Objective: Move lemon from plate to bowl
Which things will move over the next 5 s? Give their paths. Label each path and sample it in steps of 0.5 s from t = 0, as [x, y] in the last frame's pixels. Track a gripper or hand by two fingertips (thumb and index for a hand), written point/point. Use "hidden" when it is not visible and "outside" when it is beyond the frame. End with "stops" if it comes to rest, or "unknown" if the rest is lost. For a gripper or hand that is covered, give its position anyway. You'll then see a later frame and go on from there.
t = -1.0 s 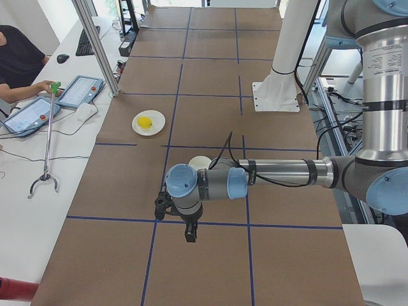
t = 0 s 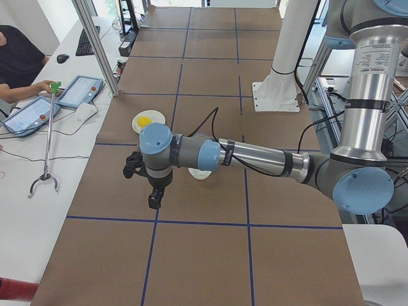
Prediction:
yellow lemon: [145, 122] [145, 122] [145, 122] [145, 122] [145, 122] [145, 122] [145, 122] [145, 122] [144, 120] [146, 121] [165, 136]
black robot gripper: [154, 208]/[156, 203] [153, 172]/[156, 168] [152, 135]/[156, 132] [147, 132]/[150, 128] [142, 128]/[145, 124] [139, 126]/[141, 121] [142, 128]/[144, 122] [142, 128]/[145, 122] [141, 126]/[144, 120] [143, 127]/[146, 121] [164, 143]/[166, 137]
human hand on the left: [54, 82]/[62, 89] [54, 82]/[62, 89] [54, 82]/[62, 89] [54, 82]/[62, 89] [54, 82]/[61, 89] [53, 81]/[61, 89] [53, 80]/[56, 89] [58, 56]/[66, 60] [60, 53]/[68, 56] stops

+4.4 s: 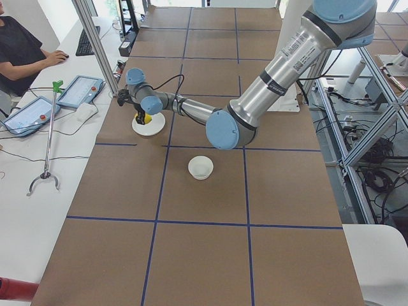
yellow lemon: [143, 119] [162, 134] [181, 150] [193, 160] [197, 164] [200, 167] [202, 169] [203, 169] hidden hidden hidden
black robot gripper: [140, 124]/[143, 119] [161, 141]/[163, 134] [182, 157]/[183, 150] [194, 166]/[195, 159] [195, 165]/[196, 159] [196, 164]/[198, 158] [188, 170]/[190, 165] [172, 182]/[175, 176] [178, 202]/[180, 196] [187, 223]/[188, 218] [190, 232]/[191, 227]
human hand on the left: [60, 53]/[68, 55] [60, 52]/[68, 55] [60, 52]/[68, 55] [60, 51]/[68, 54] [61, 49]/[69, 51] [62, 48]/[70, 49] [61, 49]/[70, 51] [61, 53]/[69, 55] [54, 53]/[62, 56] [47, 52]/[54, 56] [41, 56]/[47, 60]

